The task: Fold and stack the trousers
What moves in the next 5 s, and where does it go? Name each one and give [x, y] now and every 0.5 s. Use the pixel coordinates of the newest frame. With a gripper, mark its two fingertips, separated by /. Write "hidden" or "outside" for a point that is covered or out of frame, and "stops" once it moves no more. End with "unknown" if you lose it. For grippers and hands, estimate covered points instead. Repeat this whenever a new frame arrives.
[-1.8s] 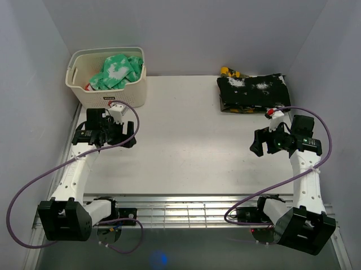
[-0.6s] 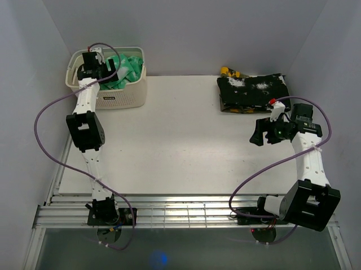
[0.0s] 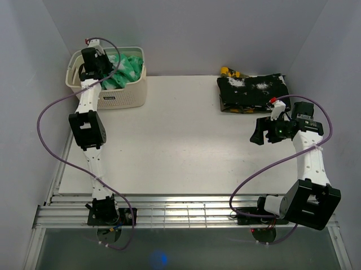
green tie-dye trousers: [118, 72] [109, 57] [129, 98] [150, 141] [158, 152] [160, 149] [161, 146] [161, 146] [163, 145] [166, 141] [172, 140]
robot's left gripper: [111, 64]/[111, 64] [88, 2]/[88, 2] outside [126, 45]/[126, 45] [188, 113]/[188, 113] [135, 98]/[145, 96] [92, 135]/[99, 128] [93, 140]/[100, 134] [94, 142]/[101, 135] [96, 142]/[103, 136] [122, 141]/[134, 141]
robot's right gripper: [250, 139]/[265, 136] [250, 138]/[265, 133] [249, 136]/[263, 132] [247, 135]/[261, 131] [242, 140]/[255, 134] [216, 144]/[225, 131] [159, 168]/[157, 153] [145, 182]/[140, 168] [142, 171]/[142, 170] [152, 121]/[152, 121] [228, 105]/[228, 105]

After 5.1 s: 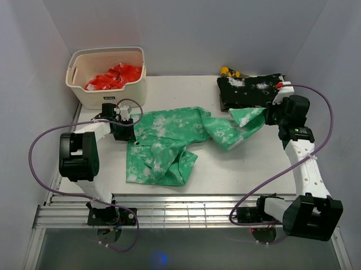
green tie-dye trousers: [174, 141] [162, 143] [162, 145] [166, 147] [169, 148] [175, 150] [179, 151] [179, 155] stops
robot's left gripper: [129, 140]/[136, 140] [112, 140]/[112, 140] [113, 142]/[113, 142] [115, 144]/[115, 144] [115, 144]/[115, 144] [112, 146]/[112, 146] [107, 148]/[107, 148] [103, 148]/[103, 148] stops
robot's right gripper: [264, 112]/[264, 112] [288, 114]/[288, 114] [263, 107]/[279, 106] [158, 142]/[162, 127] [138, 167]/[139, 161] [202, 125]/[202, 125] [267, 145]/[267, 144] [294, 135]/[307, 119] [257, 138]/[266, 126] [229, 164]/[239, 154] [242, 150]/[242, 150]

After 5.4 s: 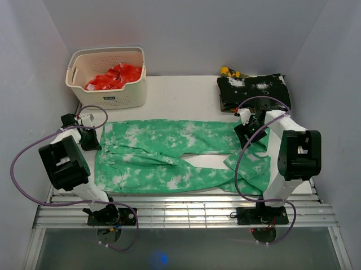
green tie-dye trousers: [179, 155] [179, 155] [179, 155] [176, 154] [174, 153] [172, 154] [172, 155] [172, 155] [171, 155] [171, 149] [170, 152]
robot's left gripper: [100, 148]/[100, 148] [101, 148]/[101, 148] [101, 148]/[101, 148] [101, 148]/[101, 148] [95, 149]/[95, 149] [81, 149]/[81, 149] [91, 143]/[99, 144] [154, 157]/[156, 164] [165, 184]/[165, 192] [166, 187]/[166, 187] [165, 157]/[165, 157]
robot's right gripper: [242, 148]/[252, 142] [240, 148]/[247, 145] [240, 146]/[247, 143] [239, 149]/[242, 148] [258, 128]/[259, 128] [295, 157]/[295, 156] [299, 155]/[304, 137] [281, 168]/[284, 152] [278, 173]/[279, 165] [281, 168]/[281, 168] [291, 131]/[291, 131]

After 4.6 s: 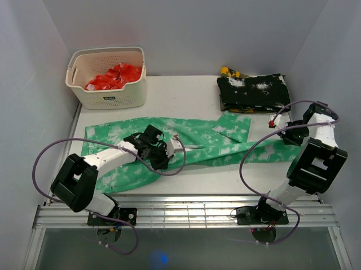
green tie-dye trousers: [171, 147] [169, 153] [169, 156] [169, 156] [169, 155] [168, 152] [169, 153] [171, 154] [175, 155] stops
robot's left gripper: [166, 168]/[166, 168] [159, 174]/[159, 174] [154, 181]/[154, 186] [152, 171]/[153, 175] [151, 166]/[153, 170] [146, 159]/[149, 163] [129, 159]/[133, 162] [111, 159]/[115, 161] [109, 152]/[113, 156] [115, 155]/[121, 157] [115, 156]/[121, 157]
robot's right gripper: [286, 143]/[286, 143] [289, 164]/[289, 164] [305, 161]/[311, 142] [302, 169]/[306, 152] [292, 171]/[293, 170] [304, 159]/[304, 158] [312, 169]/[319, 151] [301, 155]/[306, 142] [278, 164]/[281, 157] [222, 124]/[229, 117] [213, 130]/[218, 125]

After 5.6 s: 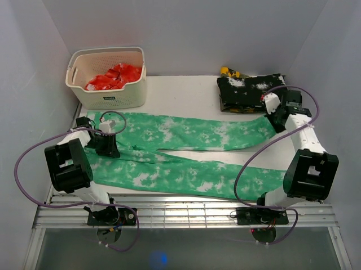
green tie-dye trousers: [177, 155] [178, 157] [177, 157] [175, 157] [174, 153] [175, 150] [176, 150] [179, 155] [180, 160] [182, 160] [183, 163]
robot's left gripper: [115, 155]/[120, 156] [113, 153]/[120, 155] [155, 145]/[158, 152] [166, 156]/[166, 157] [166, 149]/[166, 149] [149, 132]/[156, 139] [102, 141]/[112, 142] [110, 160]/[117, 162] [108, 142]/[116, 144] [108, 131]/[115, 133] [106, 142]/[111, 146]
robot's right gripper: [276, 129]/[276, 129] [277, 145]/[287, 138] [269, 177]/[272, 174] [274, 180]/[276, 177] [280, 167]/[281, 166] [272, 134]/[276, 130] [252, 143]/[256, 139] [269, 142]/[273, 139] [269, 150]/[272, 146] [268, 146]/[272, 141] [270, 158]/[274, 151]

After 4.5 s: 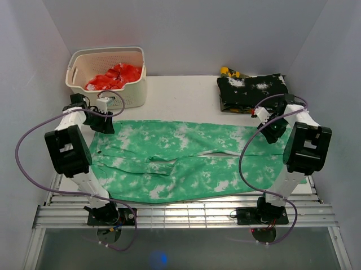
green tie-dye trousers: [182, 160] [183, 163] [184, 168] [184, 168] [184, 168] [184, 163] [182, 147] [181, 157] [181, 159] [183, 153] [182, 154]
robot's left gripper: [108, 129]/[115, 132] [108, 142]/[111, 145] [101, 119]/[107, 127] [104, 116]/[108, 124] [107, 125]/[110, 132] [109, 124]/[109, 124] [98, 98]/[98, 98] [92, 146]/[92, 146] [95, 153]/[95, 153] [86, 123]/[86, 123] [93, 154]/[93, 154]
robot's right gripper: [269, 143]/[273, 138] [270, 155]/[273, 150] [284, 135]/[291, 125] [286, 139]/[288, 137] [287, 139]/[287, 139] [289, 130]/[289, 130] [296, 112]/[296, 112] [289, 179]/[289, 179] [286, 183]/[286, 183] [296, 156]/[296, 156] [290, 182]/[290, 182]

